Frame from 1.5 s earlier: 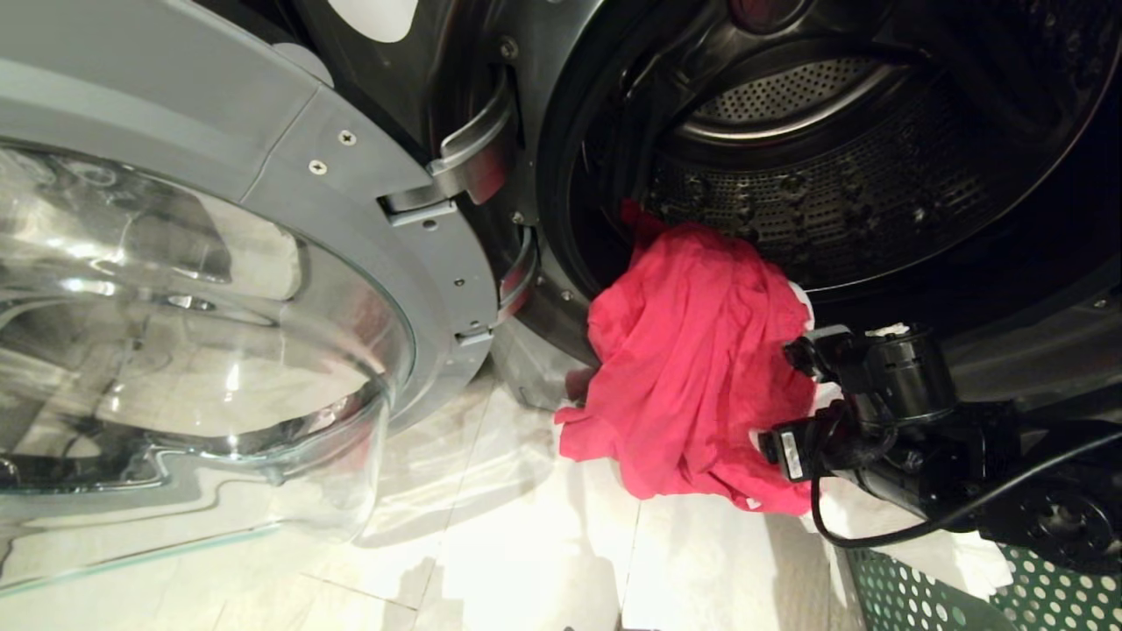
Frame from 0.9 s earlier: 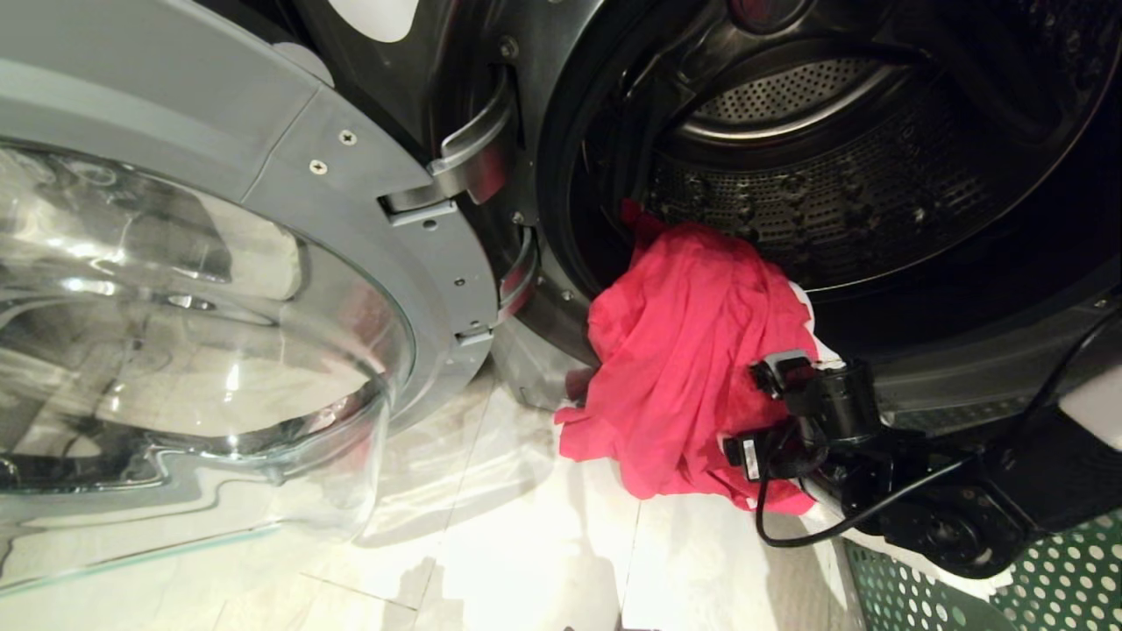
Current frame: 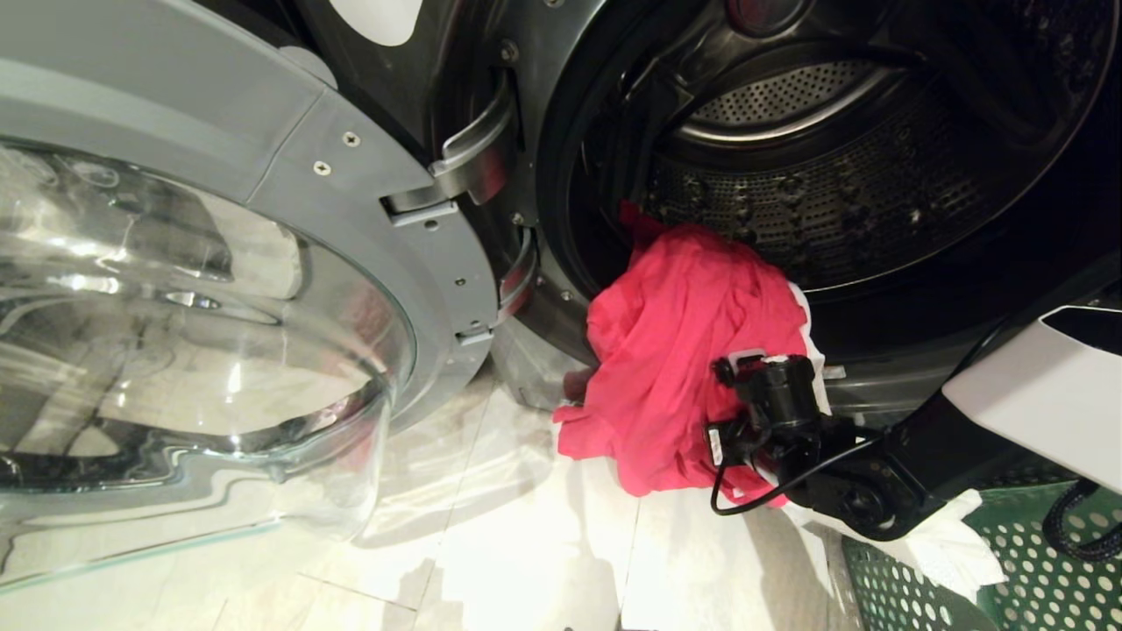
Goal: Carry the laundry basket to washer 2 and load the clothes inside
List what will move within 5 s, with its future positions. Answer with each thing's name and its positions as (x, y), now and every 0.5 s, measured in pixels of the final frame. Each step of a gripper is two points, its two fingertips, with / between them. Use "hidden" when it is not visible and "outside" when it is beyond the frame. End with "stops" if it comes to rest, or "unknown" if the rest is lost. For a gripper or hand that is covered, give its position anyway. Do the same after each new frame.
red garment: (689, 365) (695, 368) (700, 371) (704, 372) (702, 364) (695, 350) (686, 308) (683, 287) (682, 305) stops
white garment: (868, 470) (873, 470) (878, 470) (882, 469) (884, 462) (878, 442) (836, 393) (801, 364) stops
yellow garment: hidden hidden hidden hidden hidden (722, 438) (700, 432) (678, 426) stops
robot's right gripper: (713, 406)/(762, 400) (739, 388)/(779, 380) (774, 357)/(805, 351) (815, 414)/(821, 412) (806, 418)/(812, 416) (775, 249)/(782, 247) (757, 79)/(765, 76) (739, 87)/(746, 85) (709, 145)/(734, 134) (719, 143)/(791, 117) (724, 311)/(809, 283)

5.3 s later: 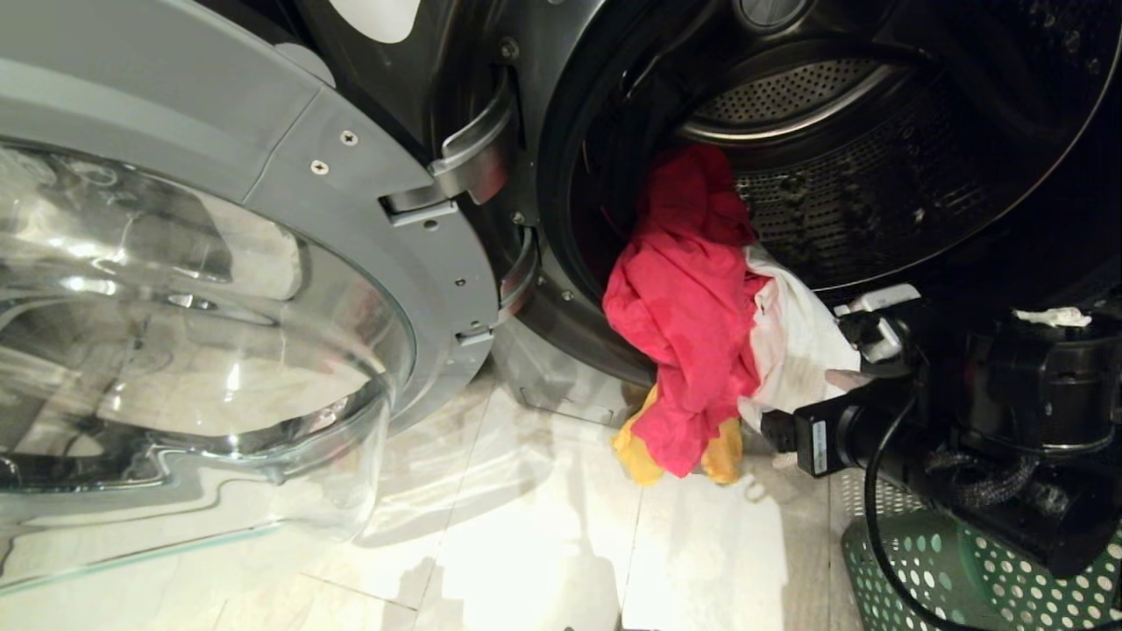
red garment: (684, 301) (684, 301) (684, 301) (684, 301) (684, 301) (684, 300) (685, 297) (686, 294) (687, 289) (692, 271) (695, 253)
yellow garment: (678, 426) (678, 426) (678, 426) (678, 426) (678, 426) (678, 427) (677, 428) (677, 429) (678, 419) (689, 405) (699, 388)
robot's right gripper: (743, 393)/(833, 368) (726, 471)/(812, 454) (678, 487)/(756, 474) (671, 477)/(748, 464) (662, 460)/(734, 447) (658, 431)/(726, 417) (669, 420)/(711, 411) (702, 409)/(705, 408) (719, 392)/(723, 391) (733, 351)/(738, 351) (745, 288)/(750, 287)

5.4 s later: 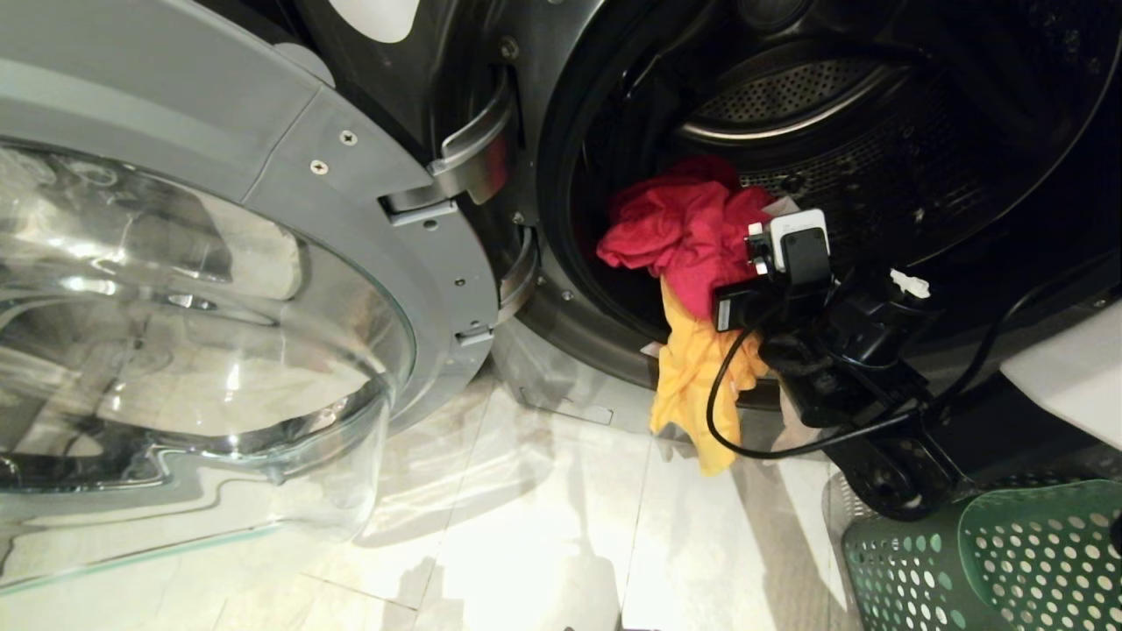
red garment: (689, 233) (691, 184) (692, 158) (689, 161) (687, 166) (686, 174) stops
yellow garment: (705, 363) (714, 313) (728, 244) (732, 235) stops
robot's right gripper: (744, 239)/(749, 238) (765, 164)/(770, 163) (823, 64)/(829, 62) (849, 14)/(855, 12) (806, 60)/(824, 55) (759, 128)/(824, 106) (758, 212)/(836, 193) (782, 200)/(881, 185) (808, 274)/(921, 254) (788, 328)/(892, 314) (773, 330)/(840, 322)

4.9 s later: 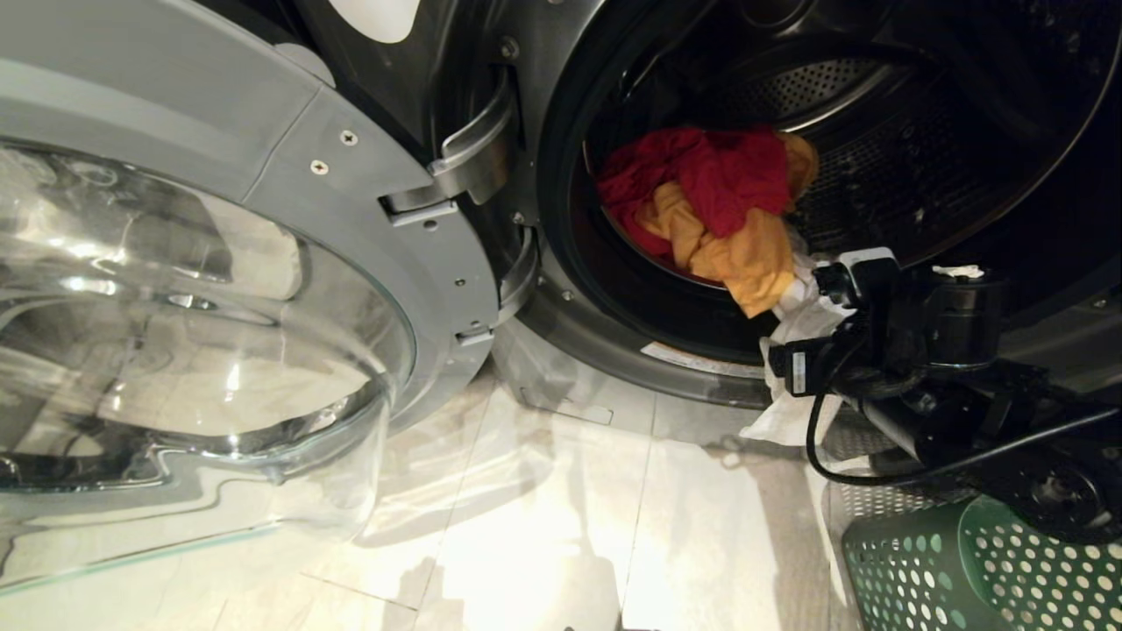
red garment: (694, 181) (676, 180) (657, 179) (641, 179) stops
white garment: (805, 351) (781, 292) (757, 233) (740, 191) (747, 218) (754, 237) stops
yellow garment: (731, 237) (719, 223) (706, 210) (696, 199) (695, 192) stops
robot's right gripper: (768, 331)/(855, 320) (789, 256)/(796, 255) (772, 99)/(780, 97) (757, 66)/(775, 60) (732, 123)/(797, 99) (735, 230)/(816, 200) (813, 310)/(917, 265) (944, 534)/(1007, 506) outside outside outside

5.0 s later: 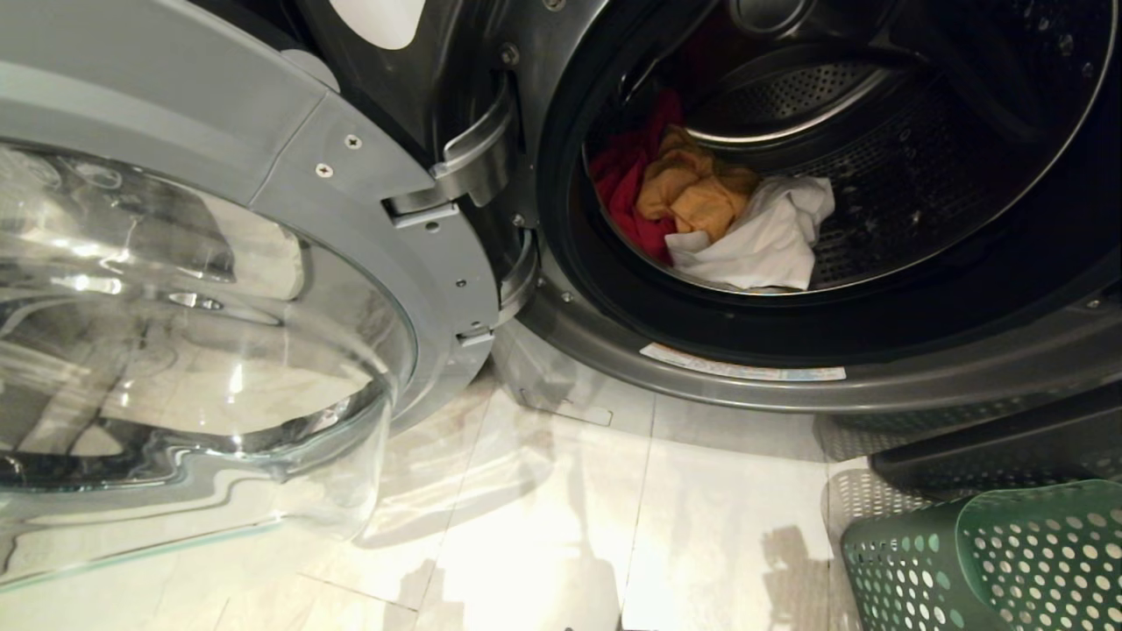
red garment: (638, 177) (638, 179) (633, 203) (627, 236) (622, 271) (618, 301) (616, 332) (615, 346) (581, 347) (529, 345) (477, 342)
white garment: (759, 237) (758, 238) (746, 257) (731, 283) (717, 311) (706, 338) (698, 365) (694, 378) (657, 375) (603, 367) (549, 359)
yellow garment: (694, 188) (694, 189) (687, 210) (676, 241) (666, 274) (658, 307) (652, 337) (649, 353) (614, 353) (561, 348) (508, 344)
round glass washer door: (184, 307) (185, 307) (190, 307) (201, 312) (215, 326) (238, 344) (269, 366) (284, 379) (252, 393) (200, 408) (147, 424)

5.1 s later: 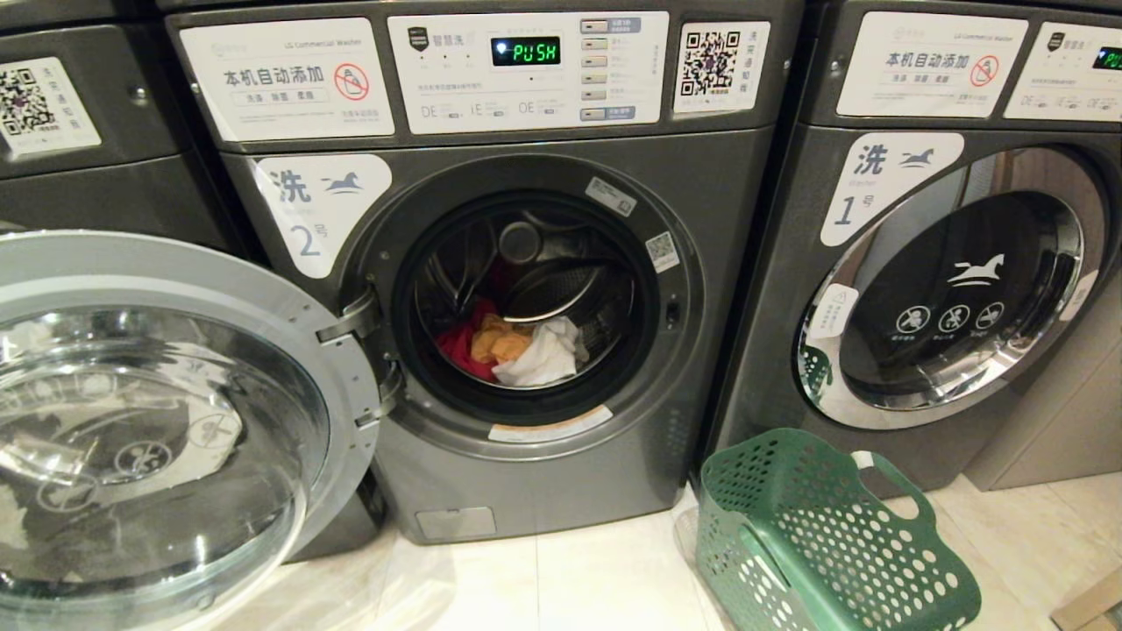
red garment: (470, 342) (475, 327) (479, 314) (479, 314) (479, 314) (479, 314) (479, 314) (479, 314) (479, 314) hidden hidden
white garment: (542, 358) (545, 342) (547, 328) (547, 328) (547, 328) (547, 328) (547, 328) (547, 328) (547, 328) hidden hidden
yellow garment: (501, 344) (505, 329) (508, 315) (508, 315) (508, 315) (508, 315) (508, 315) (508, 315) (508, 315) hidden hidden
round glass washer door: (140, 426) (162, 397) (181, 372) (181, 372) (181, 372) (181, 372) (179, 391) (274, 435) (501, 343) (534, 310) (534, 287)
robot's left gripper: outside outside outside outside outside (25, 184)/(28, 183) (53, 236)/(56, 235) (107, 296)/(110, 294) (283, 297)/(285, 297) (256, 138)/(260, 136) outside
robot's right gripper: outside outside outside outside outside outside outside outside outside outside (814, 268)/(817, 267)

